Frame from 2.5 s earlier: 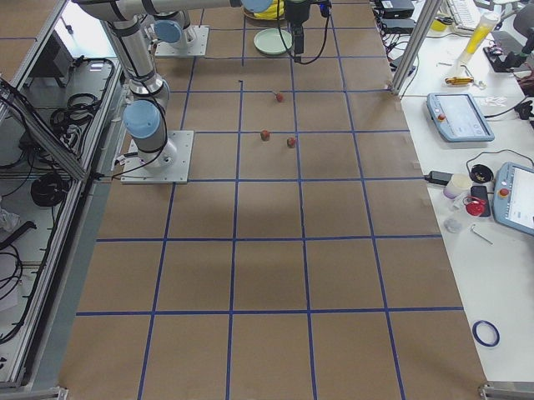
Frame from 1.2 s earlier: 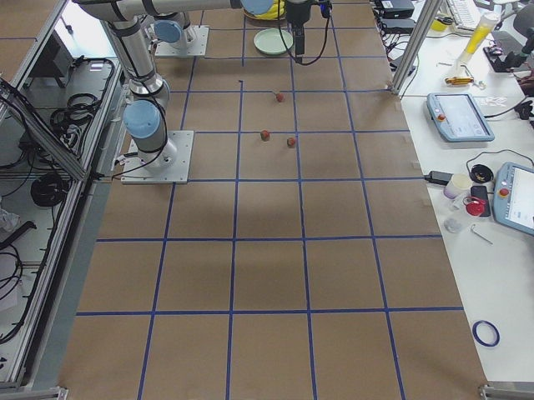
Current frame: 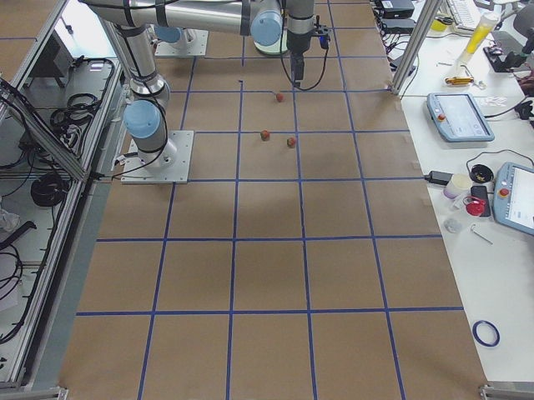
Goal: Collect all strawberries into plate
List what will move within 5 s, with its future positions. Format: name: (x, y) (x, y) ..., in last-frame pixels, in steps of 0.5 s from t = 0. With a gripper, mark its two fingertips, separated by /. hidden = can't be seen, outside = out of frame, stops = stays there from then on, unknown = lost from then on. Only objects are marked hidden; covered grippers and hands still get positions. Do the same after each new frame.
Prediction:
red strawberry: (291, 143) (291, 143) (291, 143) (291, 143) (291, 143) (298, 126) (283, 95) (263, 75) (247, 81) hidden hidden
robot's right gripper: (295, 71)/(297, 86) (287, 109)/(287, 124) (283, 126)/(282, 142) (289, 131)/(289, 148) (290, 137)/(291, 147) (300, 126)/(300, 132) (287, 86)/(285, 91) (266, 71)/(264, 76) (268, 66)/(264, 80) (281, 91)/(279, 106) (274, 122)/(274, 137)

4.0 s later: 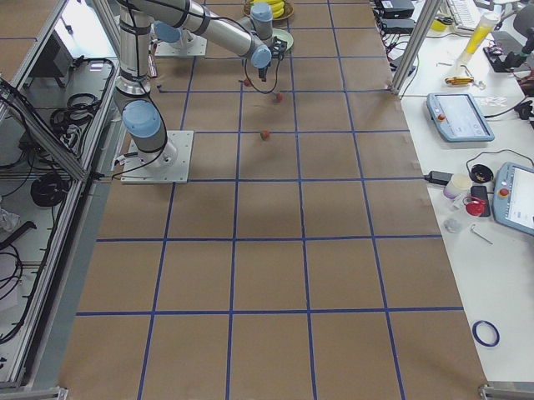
red strawberry: (264, 135) (264, 135) (264, 135) (265, 130) (270, 108) (274, 87) (275, 74) (272, 73) (269, 72) (267, 71) hidden
robot's right gripper: (268, 67)/(264, 81) (281, 92)/(280, 107) (274, 122)/(274, 138) (263, 129)/(263, 144) (270, 127)/(270, 133) (284, 91)/(282, 97) (273, 66)/(271, 71) (268, 66)/(266, 71) (274, 63)/(269, 76) (280, 84)/(276, 97) (281, 90)/(278, 104)

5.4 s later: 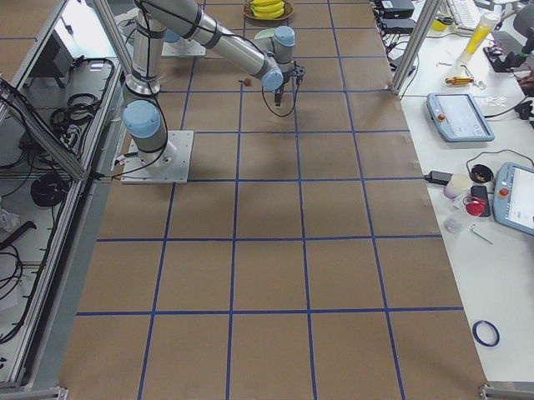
red strawberry: (279, 97) (281, 93) (278, 80) (273, 79) stops
robot's left gripper: outside outside outside outside outside outside outside outside outside outside/(277, 9) (270, 32)/(272, 43)
robot's right gripper: (280, 92)/(277, 105) (280, 93)/(278, 98) (279, 75)/(277, 81) (272, 74)/(270, 79) (276, 76)/(272, 90) (287, 80)/(287, 96) (298, 57)/(298, 73) (297, 49)/(296, 66) stops

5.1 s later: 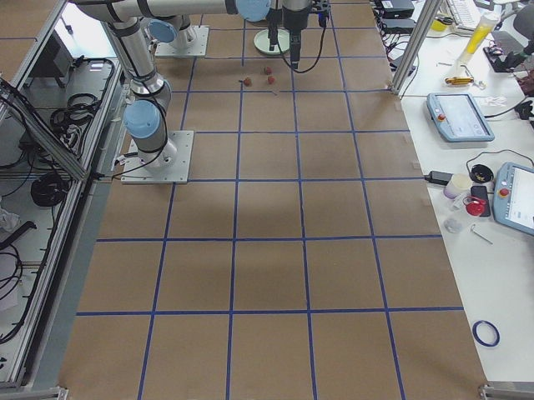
red strawberry: (267, 71) (267, 71) (267, 71) (270, 64) (272, 52) (265, 43) (265, 36) (269, 34) hidden hidden hidden
red strawberry: (271, 80) (271, 80) (271, 80) (271, 80) (271, 80) (271, 80) (271, 80) (271, 80) (271, 80) (271, 73) (271, 63)
robot's left gripper: (269, 39)/(271, 51) (263, 59)/(264, 69) (264, 66)/(264, 74) (268, 68)/(268, 71) (271, 42)/(271, 46) (263, 34)/(263, 38) (268, 35)/(271, 48) (271, 63)/(276, 75) (269, 77)/(273, 85) (273, 71)/(275, 76) (274, 44)/(275, 49)

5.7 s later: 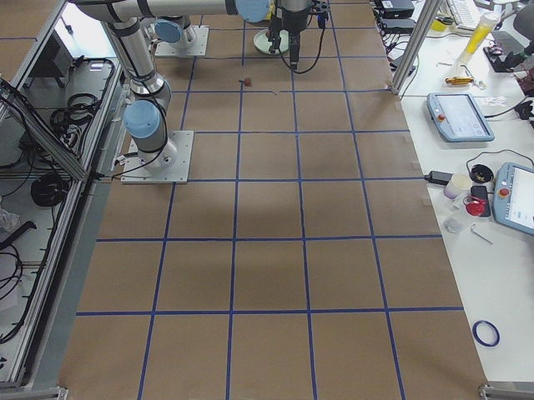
red strawberry: (247, 82) (247, 82) (247, 82) (250, 78) (256, 71) (266, 52) (272, 39) (270, 43) (267, 46) stops
robot's left gripper: (269, 43)/(271, 54) (257, 65)/(261, 77) (249, 74)/(251, 85) (247, 79)/(248, 84) (252, 75)/(252, 80) (266, 51)/(267, 55) (271, 34)/(272, 38) (282, 12)/(283, 22) outside/(281, 5) outside/(274, 2) outside

